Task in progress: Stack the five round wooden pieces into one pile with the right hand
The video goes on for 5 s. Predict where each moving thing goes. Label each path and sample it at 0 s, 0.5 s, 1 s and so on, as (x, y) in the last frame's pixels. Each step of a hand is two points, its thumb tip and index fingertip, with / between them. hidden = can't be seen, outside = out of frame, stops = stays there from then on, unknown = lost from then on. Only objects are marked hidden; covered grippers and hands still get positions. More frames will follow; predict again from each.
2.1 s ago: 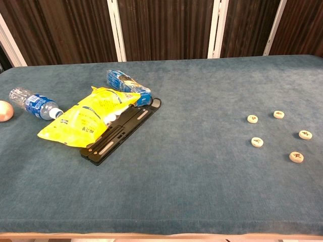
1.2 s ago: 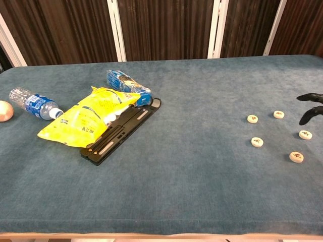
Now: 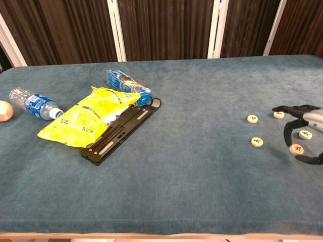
round wooden chess piece with dark character: (296, 150) (263, 133) (258, 138) stops
round wooden chess piece with dark character: (305, 135) (305, 135) (305, 135) (305, 135) hidden hidden hidden (306, 135) (306, 135) (298, 131) (259, 124)
right robot hand: (296, 157)/(289, 145) (263, 139)/(257, 129) (258, 144)/(252, 134) (259, 147)/(247, 132) (274, 143)/(258, 124) (268, 151)/(253, 132) (275, 152)/(258, 133) (300, 142)/(286, 123) (309, 143)/(300, 131) (300, 135)/(293, 127) (262, 129)/(254, 120)

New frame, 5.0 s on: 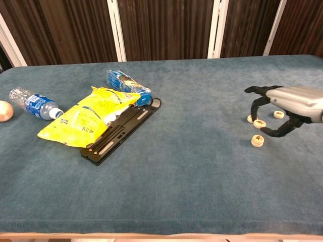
round wooden chess piece with dark character: (259, 124) (258, 131) (260, 136) stops
round wooden chess piece with red character: (252, 119) (252, 119) (252, 119) (252, 119) (252, 119) (252, 119) (252, 119) (247, 113) (256, 126) (260, 134) (259, 133)
right robot hand: (262, 129)/(254, 120) (261, 136)/(252, 128) (265, 137)/(254, 127) (273, 123)/(258, 106) (265, 118)/(257, 100) (255, 121)/(251, 111) (253, 123)/(249, 115) (248, 117)/(244, 108) (258, 131)/(251, 122) (262, 139)/(255, 129) (271, 131)/(262, 118)

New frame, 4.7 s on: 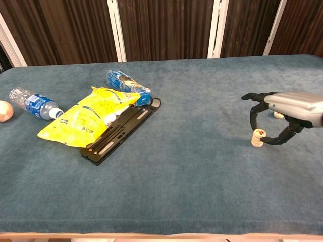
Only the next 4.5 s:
round wooden chess piece with red character: (279, 114) (279, 114) (279, 114) (279, 114) (279, 114) (273, 110) (260, 113) (256, 125) (259, 129) (258, 130)
right robot hand: (262, 139)/(255, 129) (276, 126)/(266, 111) (287, 116)/(276, 102) (287, 116)/(280, 106) (281, 119)/(276, 111) (272, 114)/(269, 107) (259, 117)/(255, 110) (255, 129)/(250, 122) (259, 134)/(252, 126) (265, 127)/(250, 109)

